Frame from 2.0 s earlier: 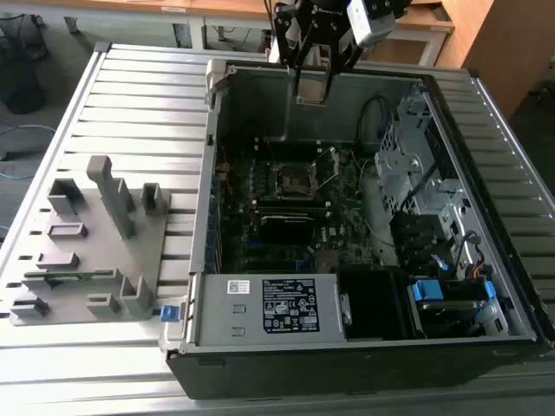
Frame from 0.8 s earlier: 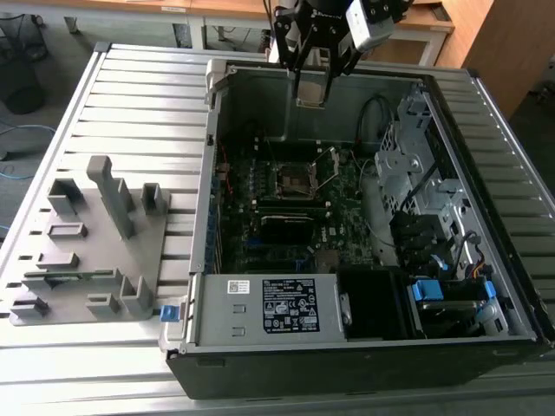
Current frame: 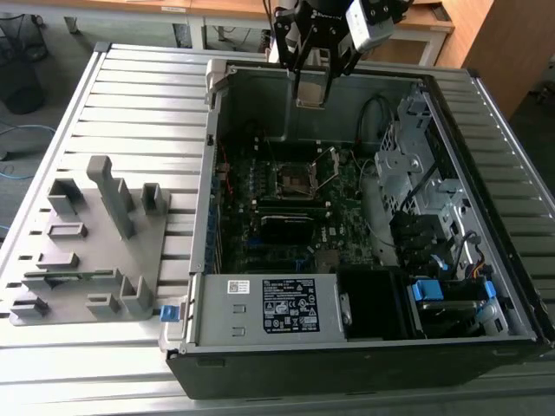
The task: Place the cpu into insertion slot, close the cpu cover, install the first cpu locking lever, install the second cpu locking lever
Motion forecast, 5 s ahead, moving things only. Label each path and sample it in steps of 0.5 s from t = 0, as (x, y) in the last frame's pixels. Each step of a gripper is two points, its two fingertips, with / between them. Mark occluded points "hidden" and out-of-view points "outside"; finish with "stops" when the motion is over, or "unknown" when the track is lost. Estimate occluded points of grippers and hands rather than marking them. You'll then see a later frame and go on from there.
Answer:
square silver CPU: (310, 95) (310, 96) (310, 96) (310, 96) (310, 97) (310, 98) (310, 98) (310, 99) (309, 101) (309, 104) (308, 109)
black two-finger gripper: (294, 99)/(325, 101) (294, 99)/(325, 102) (294, 100)/(325, 102) (294, 100)/(325, 102) (294, 101)/(325, 103) (294, 101)/(325, 104) (294, 102)/(324, 104) (294, 102)/(324, 105) (294, 104)/(324, 107) (293, 107)/(323, 110) (293, 113)/(322, 115)

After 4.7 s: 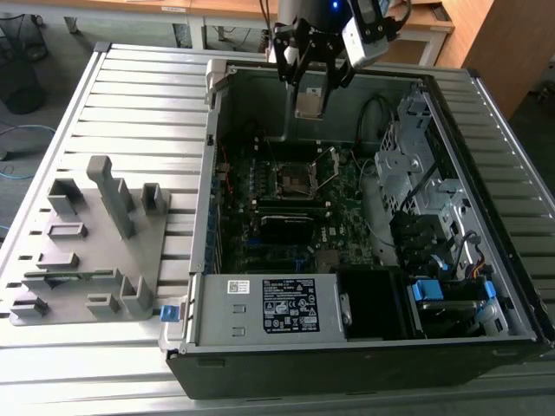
square silver CPU: (309, 106) (307, 111) (307, 116) (306, 120) (305, 125) (304, 129) (304, 133) stops
black two-finger gripper: (293, 109)/(323, 112) (293, 115)/(321, 117) (292, 119)/(321, 122) (291, 123)/(320, 126) (291, 127)/(319, 130) (290, 131)/(318, 134) (290, 135)/(317, 138) stops

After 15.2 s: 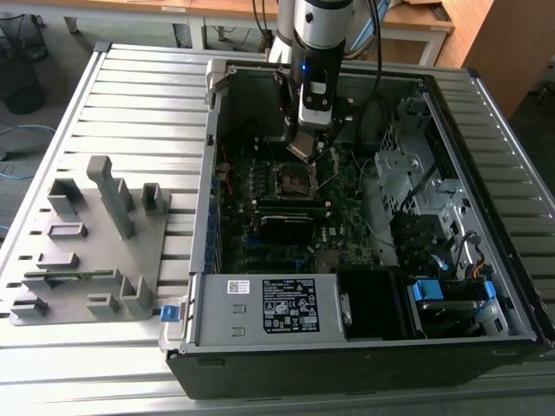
black two-finger gripper: (290, 141)/(312, 158) (290, 142)/(311, 159) (291, 142)/(310, 161) (291, 142)/(309, 161) (291, 142)/(309, 162) (292, 142)/(308, 163) (293, 142)/(307, 163) stops

